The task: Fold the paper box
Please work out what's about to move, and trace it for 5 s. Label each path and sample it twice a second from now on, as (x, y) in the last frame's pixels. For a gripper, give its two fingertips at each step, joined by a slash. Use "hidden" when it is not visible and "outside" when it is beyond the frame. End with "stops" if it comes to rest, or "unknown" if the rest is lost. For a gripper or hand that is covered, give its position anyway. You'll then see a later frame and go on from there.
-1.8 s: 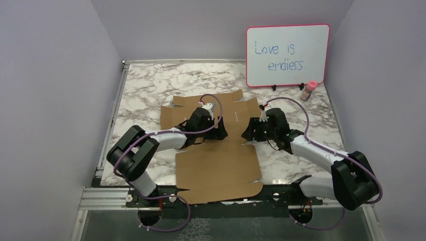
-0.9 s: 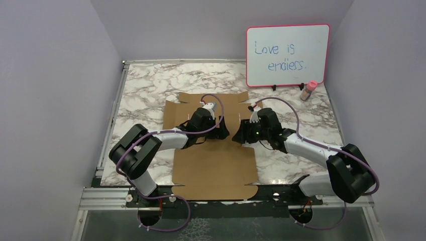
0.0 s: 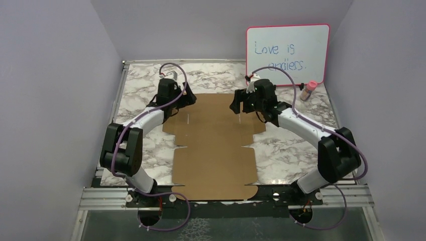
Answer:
brown cardboard box: (214, 145) (214, 145) (214, 145) (213, 146) (210, 146) (212, 144) (211, 145) (210, 145) (216, 140) (221, 136) (227, 131)
robot's left gripper: (182, 102)/(196, 98) (169, 96)/(182, 91) (179, 96)/(185, 93) (184, 95)/(184, 95) (185, 92)/(185, 92) (191, 87)/(191, 87) (193, 88)/(193, 88) (194, 89)/(194, 89) (191, 88)/(195, 90) (175, 86)/(187, 87) (161, 87)/(177, 85)
robot's right gripper: (230, 106)/(243, 103) (223, 101)/(236, 96) (223, 102)/(236, 97) (223, 101)/(236, 95) (222, 92)/(233, 83) (223, 94)/(231, 83) (223, 99)/(227, 90) (226, 98)/(226, 97) (229, 92)/(229, 92) (230, 93)/(230, 93) (230, 85)/(230, 85)

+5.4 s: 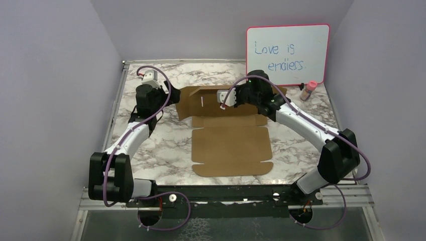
robot's left gripper: (165, 93)/(179, 90) (174, 93)/(186, 92) (186, 97)/(189, 97) (189, 99)/(190, 99) (190, 103)/(193, 103) (182, 99)/(193, 99) (191, 96)/(196, 96) (198, 100)/(201, 100) (196, 108)/(200, 108) (185, 121)/(194, 118) (184, 132)/(194, 128)
robot's right gripper: (232, 88)/(232, 87) (235, 92)/(235, 92) (237, 93)/(237, 93) (237, 90)/(237, 90) (236, 91)/(236, 91) (236, 93)/(236, 93) (232, 95)/(232, 95) (231, 96)/(231, 95) (231, 100)/(231, 100) stops

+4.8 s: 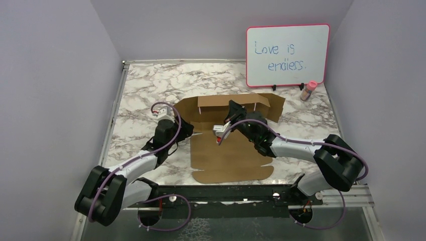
brown cardboard box: (231, 135) (231, 135) (230, 136) (230, 136) (230, 136) (230, 136) (230, 136) (230, 136) (232, 137) (235, 137) (239, 137)
robot's left gripper: (183, 129)/(192, 125) (189, 129)/(197, 126) (202, 126)/(206, 125) (199, 121)/(208, 121) (184, 116)/(197, 115) (163, 111)/(176, 106) (165, 108)/(175, 107) (177, 109)/(180, 110) (183, 117)/(183, 117) (186, 119)/(186, 119) (192, 120)/(192, 120)

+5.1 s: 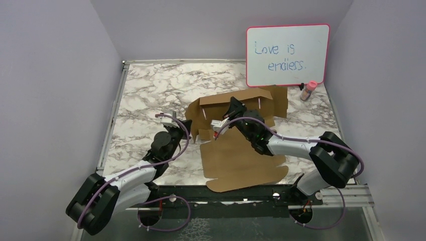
brown cardboard box: (240, 136) (223, 128) (225, 130) (226, 132) (226, 132) stops
robot's left gripper: (191, 119)/(191, 119) (186, 99)/(186, 99) (194, 104)/(194, 104) (196, 110)/(196, 110) (191, 113)/(198, 114) (177, 102)/(192, 104) (166, 104)/(180, 103) (178, 106)/(191, 109) (184, 102)/(197, 106) (187, 100)/(199, 104) (191, 98)/(202, 102)
robot's right gripper: (230, 98)/(230, 98) (225, 92)/(224, 91) (226, 96)/(226, 96) (226, 99)/(226, 99) stops

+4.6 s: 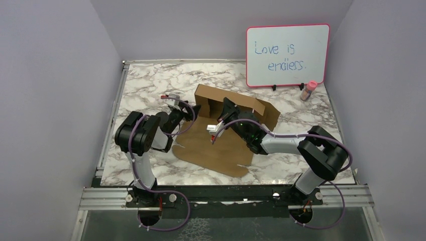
robot's left gripper: (188, 100)/(199, 104) (192, 97)/(203, 101) (197, 91)/(206, 94) (196, 93)/(202, 94) (197, 93)/(200, 93) (196, 92)/(199, 92) (195, 93)/(198, 92) (189, 96)/(196, 93) (185, 98)/(194, 96) (184, 98)/(194, 96) (187, 93)/(195, 91)

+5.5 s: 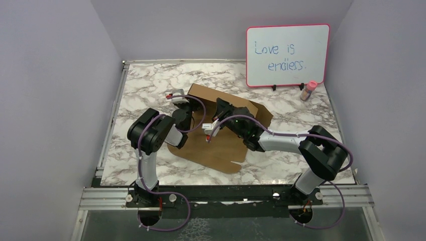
brown cardboard box: (217, 128) (216, 129) (215, 131) (214, 131) (213, 131) (212, 131) (212, 131) (210, 132) (206, 135) (204, 136) (204, 137)
robot's left gripper: (190, 92)/(194, 91) (188, 93)/(192, 92) (176, 100)/(189, 96) (173, 108)/(187, 105) (170, 105)/(184, 102) (171, 91)/(186, 85) (179, 94)/(193, 90) (184, 96)/(194, 92) (176, 103)/(186, 99) (162, 110)/(178, 106) (165, 95)/(183, 94)
robot's right gripper: (217, 100)/(217, 99) (216, 100)/(216, 100) (215, 101)/(215, 100) (216, 104)/(215, 98) (220, 104)/(227, 88) (228, 100)/(248, 91) (241, 94)/(257, 95) (237, 102)/(248, 103) (227, 102)/(234, 103) (220, 101)/(229, 101) (231, 101)/(242, 101)

